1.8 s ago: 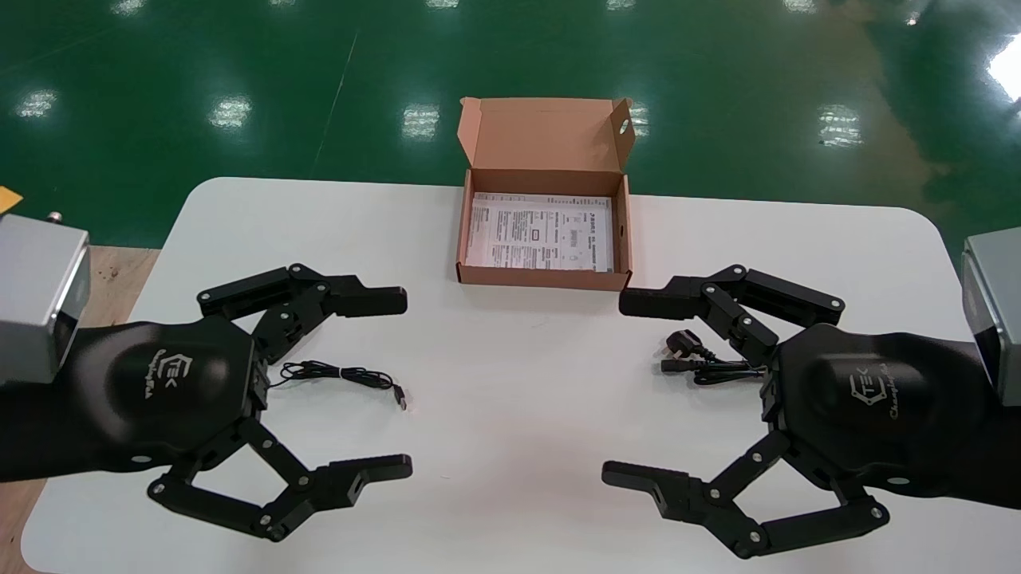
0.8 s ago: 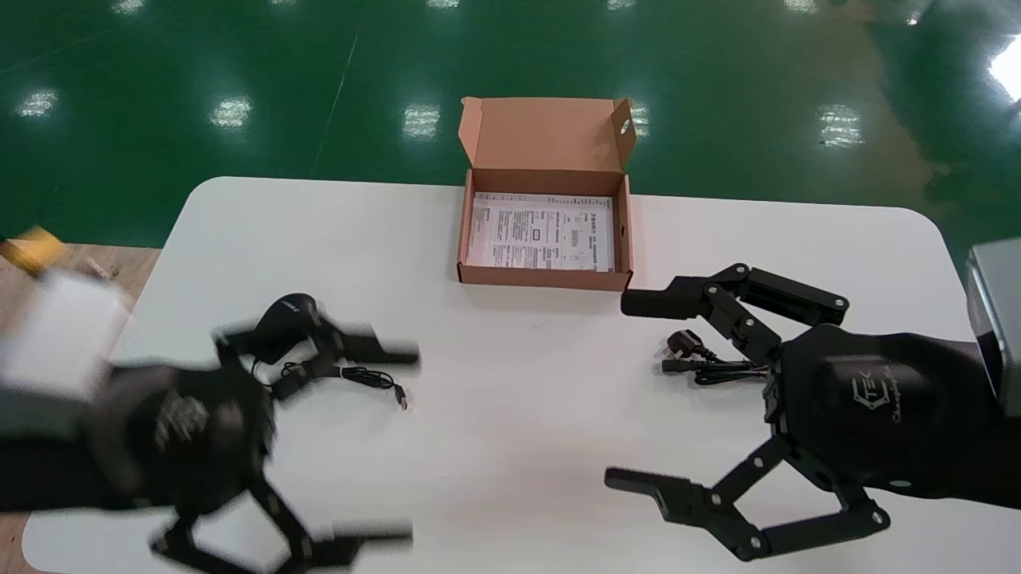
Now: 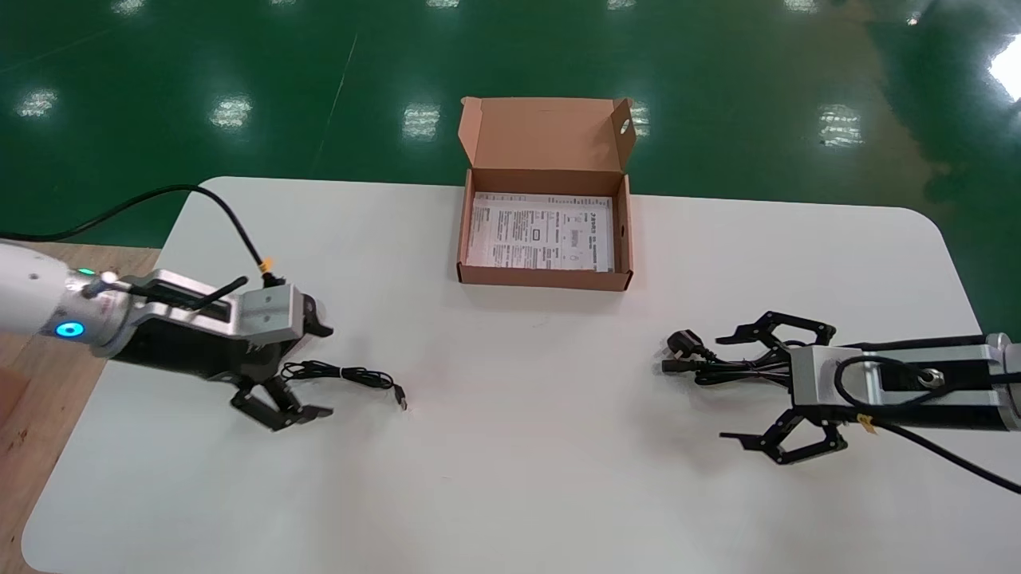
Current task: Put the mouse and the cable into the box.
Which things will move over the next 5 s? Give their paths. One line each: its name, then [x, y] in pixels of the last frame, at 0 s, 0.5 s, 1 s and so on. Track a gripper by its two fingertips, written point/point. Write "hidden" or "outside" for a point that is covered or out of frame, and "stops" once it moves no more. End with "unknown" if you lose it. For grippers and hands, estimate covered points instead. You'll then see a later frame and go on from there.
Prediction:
black wired mouse: [292, 332] [292, 332] [292, 332] [292, 332] [292, 332] [293, 258] [295, 184] hidden [377, 89] [385, 121] [435, 163]
black power cable: [732, 362] [732, 362] [732, 362] [732, 362] [732, 360] [708, 265] [683, 170] [566, 143] [538, 198] [542, 230] [545, 255]
robot's left gripper: [336, 406]/[341, 341] [336, 400]/[340, 339] [325, 400]/[330, 340] [327, 398]/[332, 343] [333, 390]/[336, 354] [337, 372]/[337, 360] [332, 197]/[332, 191] outside outside outside [480, 18]/[479, 10]
robot's right gripper: [732, 397]/[733, 326] [757, 381]/[760, 317] [747, 387]/[747, 324] [745, 383]/[745, 327] [740, 372]/[741, 337] [743, 354]/[744, 342] [735, 199]/[737, 193] [585, 161]/[586, 156] [545, 199]/[546, 194] [538, 216]/[539, 210] [560, 181]/[563, 167]

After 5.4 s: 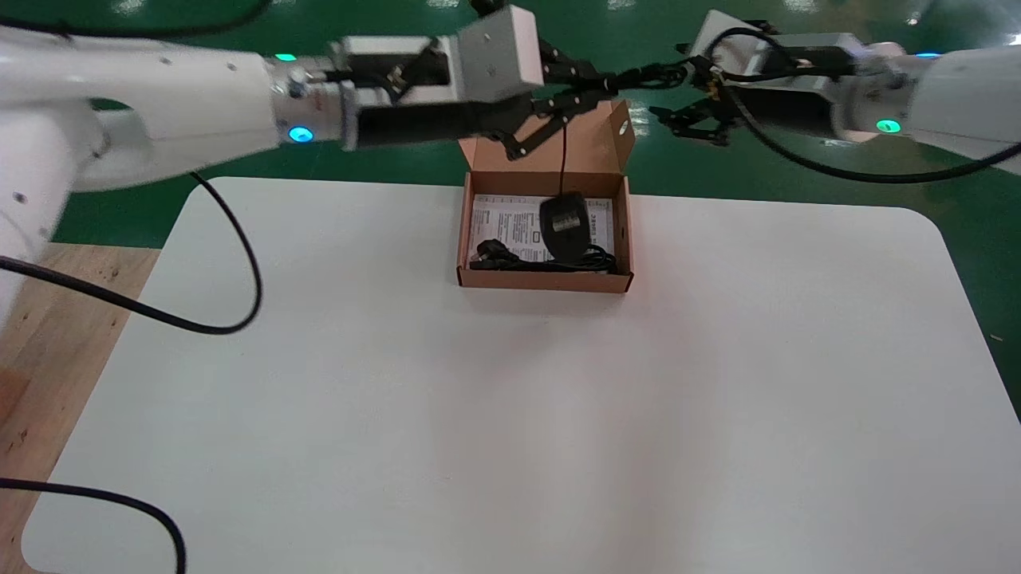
black wired mouse: [566, 223] [539, 223] [562, 228] stops
robot's left gripper: [578, 104]/[577, 97] [601, 113]/[600, 107] [605, 189]/[603, 184] [557, 178]/[554, 174] [558, 188]/[554, 182] [565, 198]/[549, 181] [563, 213]/[529, 176] [526, 237]/[489, 179] [463, 316]/[439, 226] [393, 466]/[392, 331] [388, 477]/[388, 339]
robot's right gripper: [686, 105]/[701, 71] [872, 143]/[908, 79] [918, 180]/[961, 109] [903, 223]/[936, 153] [891, 237]/[920, 168] [841, 238]/[873, 171] [757, 241]/[791, 176] [695, 262]/[727, 191] [651, 321]/[676, 232] [629, 443]/[639, 313] [629, 454]/[637, 320]

